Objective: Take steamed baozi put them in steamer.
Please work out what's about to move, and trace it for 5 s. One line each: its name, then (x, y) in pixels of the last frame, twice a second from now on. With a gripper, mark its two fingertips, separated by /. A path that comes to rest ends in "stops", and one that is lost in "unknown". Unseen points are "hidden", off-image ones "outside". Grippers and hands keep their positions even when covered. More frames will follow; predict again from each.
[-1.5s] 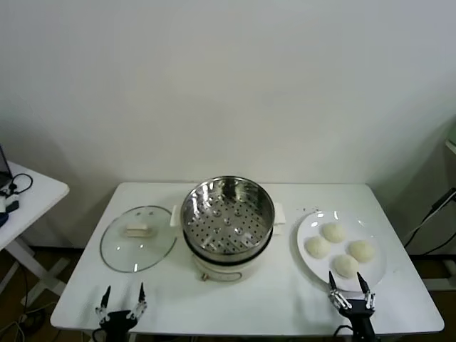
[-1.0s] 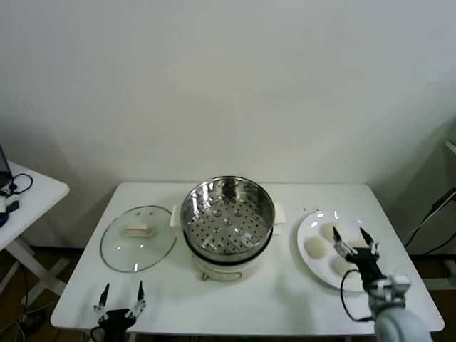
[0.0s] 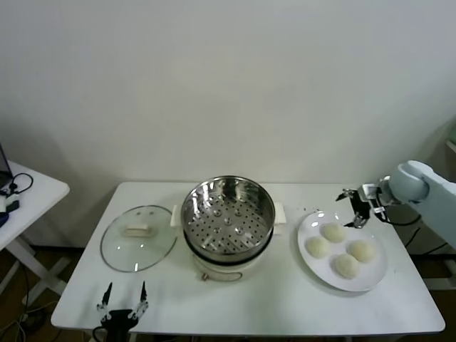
white baozi: (333, 232) (333, 231) (332, 231) (331, 227) (319, 203) (272, 178) (234, 196) (224, 201) stops
robot's left gripper: (112, 278)/(144, 277) (113, 282)/(145, 281) (113, 283)/(145, 282) (113, 284)/(145, 284) (113, 287)/(145, 287) (111, 288)/(143, 287) (115, 290)/(147, 290) (117, 289)/(148, 289) (117, 289)/(148, 290) (116, 289)/(148, 289) (118, 293)/(149, 294)
robot's right gripper: (343, 208)/(352, 232) (342, 222)/(353, 244) (334, 222)/(344, 244) (335, 224)/(342, 240) (316, 184)/(327, 199) (257, 175)/(275, 185) (224, 194)/(242, 199) (218, 198)/(238, 203) (238, 176)/(262, 187) (309, 180)/(325, 202) (321, 224)/(330, 248)

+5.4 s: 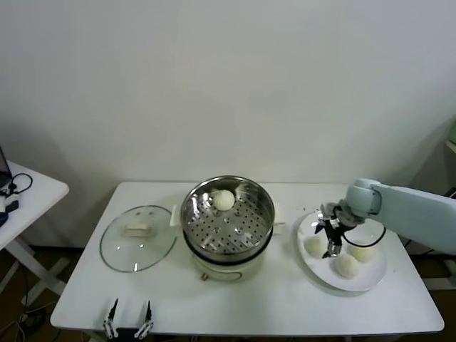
white baozi: (317, 247) (316, 246) (312, 228) (278, 193) (229, 204) (218, 212) (207, 219) stops
robot's right gripper: (320, 237)/(326, 261) (319, 240)/(324, 258) (318, 221)/(322, 237) (272, 181)/(277, 199) (226, 202)/(232, 220) (209, 209)/(215, 229) (231, 188)/(240, 213) (312, 203)/(323, 229) (338, 246)/(349, 272) (344, 253)/(354, 279) (347, 258)/(353, 274)

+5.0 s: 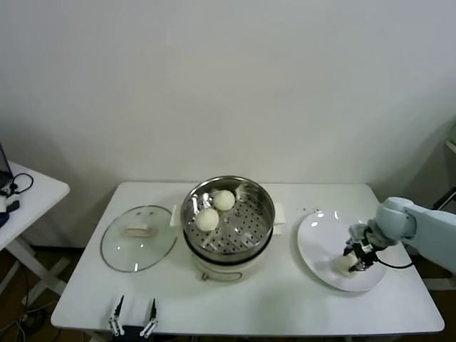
white baozi: (346, 264) (326, 218) (272, 224) (236, 233) (230, 242) stops
white baozi: (361, 250) (361, 250) (361, 250) (361, 250) (361, 250) (361, 250) (361, 250) (361, 250) (357, 243) (347, 226) (336, 208)
robot's right gripper: (347, 258)/(353, 274) (323, 211)/(333, 227) (257, 203)/(276, 214) (229, 232)/(249, 237) (223, 241)/(245, 244) (243, 209)/(272, 216) (322, 195)/(343, 217) (350, 223)/(365, 247) (360, 238)/(372, 262) (362, 246)/(369, 262) (345, 218)/(352, 233)

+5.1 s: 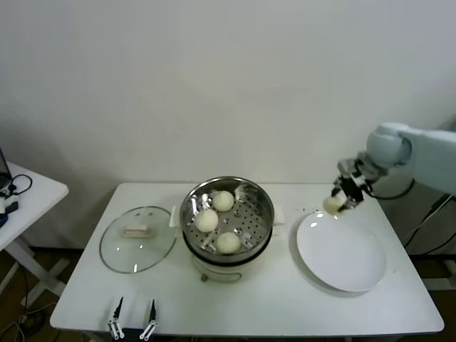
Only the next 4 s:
white baozi: (334, 204) (282, 190) (254, 210) (251, 215) stops
robot's left gripper: (123, 299)/(153, 302) (124, 297)/(154, 301) (125, 297)/(155, 300) (125, 297)/(154, 300) (125, 298)/(154, 302) (127, 295)/(157, 299) (129, 291)/(158, 295) (131, 288)/(160, 292) (126, 281)/(157, 283)
robot's right gripper: (338, 205)/(345, 219) (287, 183)/(293, 199) (257, 202)/(262, 217) (253, 204)/(259, 225) (261, 182)/(264, 209) (279, 167)/(271, 193) (310, 169)/(291, 190) (341, 222)/(317, 232) (357, 255)/(331, 260)

